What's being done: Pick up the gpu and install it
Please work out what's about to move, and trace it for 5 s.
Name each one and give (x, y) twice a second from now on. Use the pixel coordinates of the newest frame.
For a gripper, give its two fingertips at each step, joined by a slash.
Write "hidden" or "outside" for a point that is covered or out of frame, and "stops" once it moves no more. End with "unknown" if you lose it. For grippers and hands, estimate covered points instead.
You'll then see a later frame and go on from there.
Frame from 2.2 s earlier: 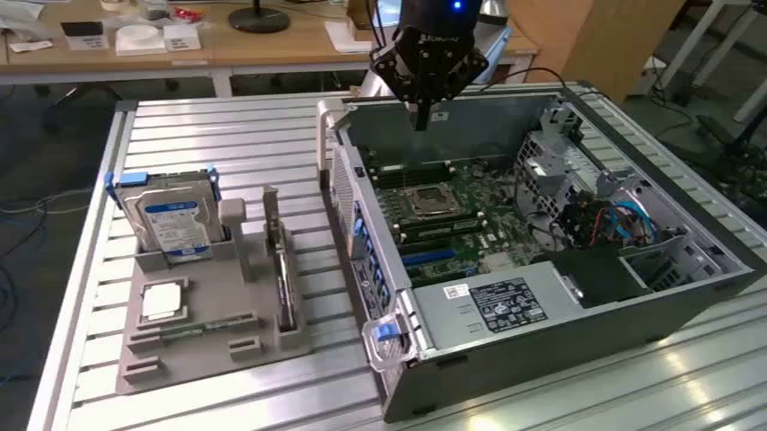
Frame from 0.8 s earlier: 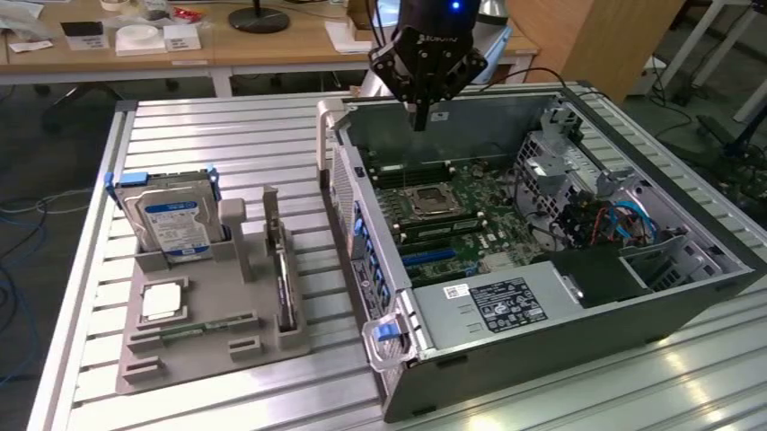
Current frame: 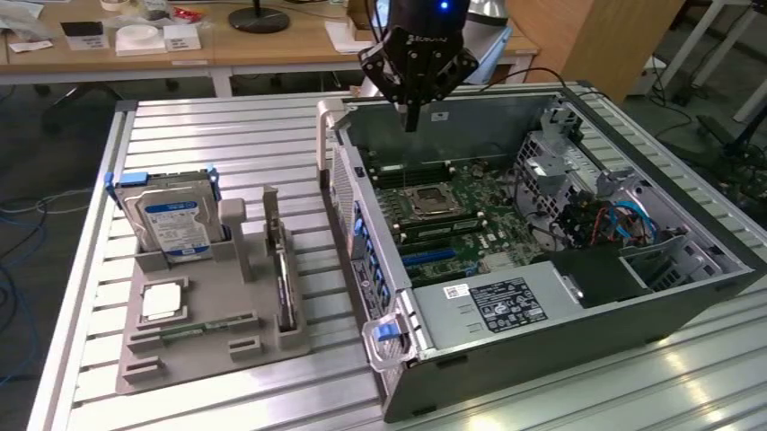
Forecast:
gripper: (408, 127)/(407, 127) (402, 128)/(402, 128) (397, 128)/(397, 128) (390, 129)/(390, 129) (383, 130)/(383, 130) (377, 131)/(376, 131) (370, 132)/(369, 132) (363, 133)/(363, 133) (356, 133)/(356, 133) (349, 134)/(349, 134) (342, 135)/(342, 135)

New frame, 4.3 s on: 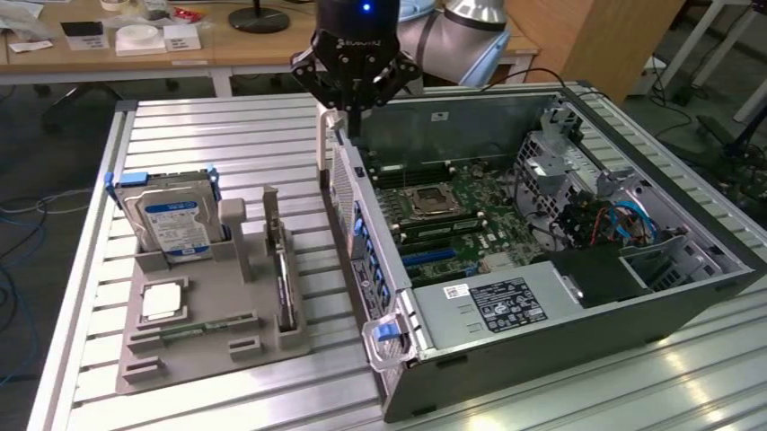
gripper: (352, 134)/(352, 134) (345, 135)/(344, 135) (338, 136)/(337, 136) (330, 137)/(330, 137) (319, 138)/(318, 138) (310, 139)/(309, 139) (302, 140)/(301, 140) (294, 141)/(293, 141) (285, 142)/(285, 142) (276, 143)/(276, 143) (270, 144)/(269, 144)

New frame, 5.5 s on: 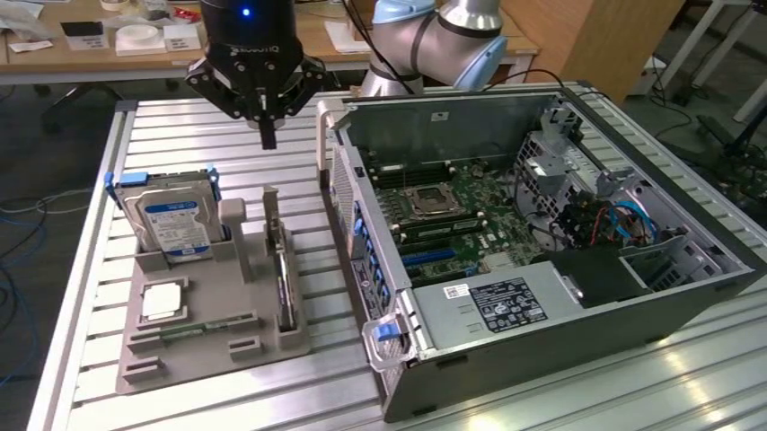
gripper: (269, 145)/(269, 145) (269, 149)/(268, 149) (268, 156)/(267, 156) (267, 164)/(266, 164) (267, 173)/(266, 173) (268, 183)/(267, 183) (268, 188)/(268, 188) (266, 190)/(266, 190) (263, 191)/(262, 191) stops

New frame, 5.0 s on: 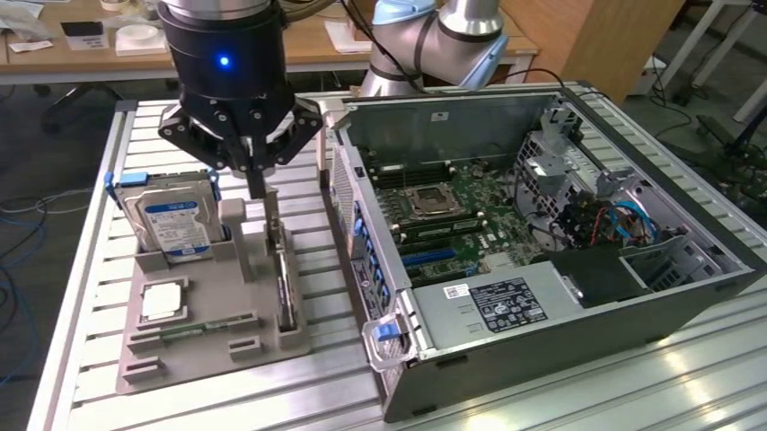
gripper: (259, 193)/(258, 193) (258, 195)/(258, 195) (258, 195)/(258, 195) (258, 195)/(258, 195) (258, 195)/(258, 195) (265, 194)/(251, 196) (274, 193)/(241, 196) (278, 195)/(238, 198) (279, 201)/(240, 204) (280, 207)/(241, 211) (280, 213)/(242, 217)

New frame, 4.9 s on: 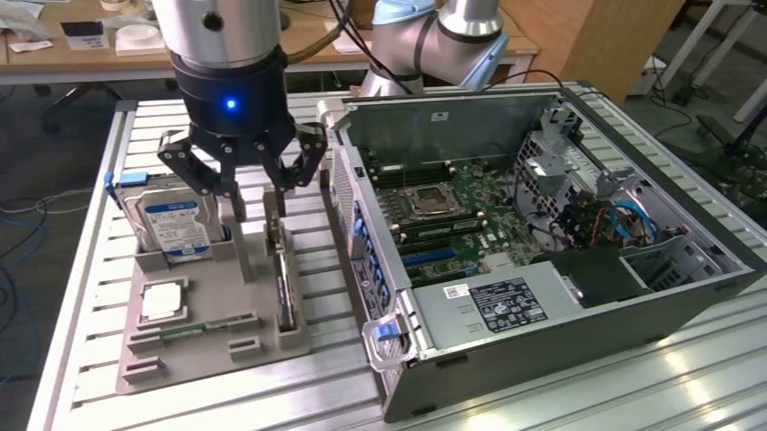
gripper: (280, 212)/(242, 215) (281, 218)/(243, 221) (281, 221)/(244, 225) (281, 221)/(244, 225) (284, 222)/(247, 225) (284, 222)/(247, 226) (285, 227)/(248, 230) (286, 229)/(250, 232) (287, 229)/(251, 233) (289, 232)/(253, 235) (290, 237)/(255, 241)

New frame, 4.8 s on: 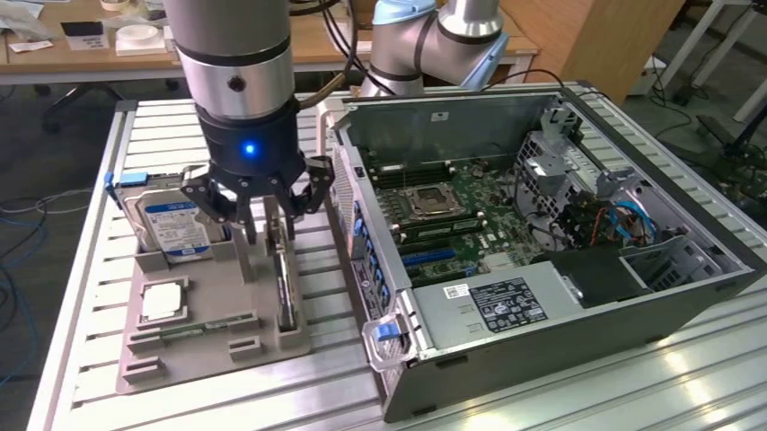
gripper: (290, 235)/(254, 239) (291, 239)/(256, 243) (291, 240)/(256, 244) (291, 242)/(257, 246) (292, 246)/(258, 250) (294, 249)/(260, 253) (294, 254)/(261, 258) (295, 258)/(262, 262) (295, 261)/(263, 265) stops

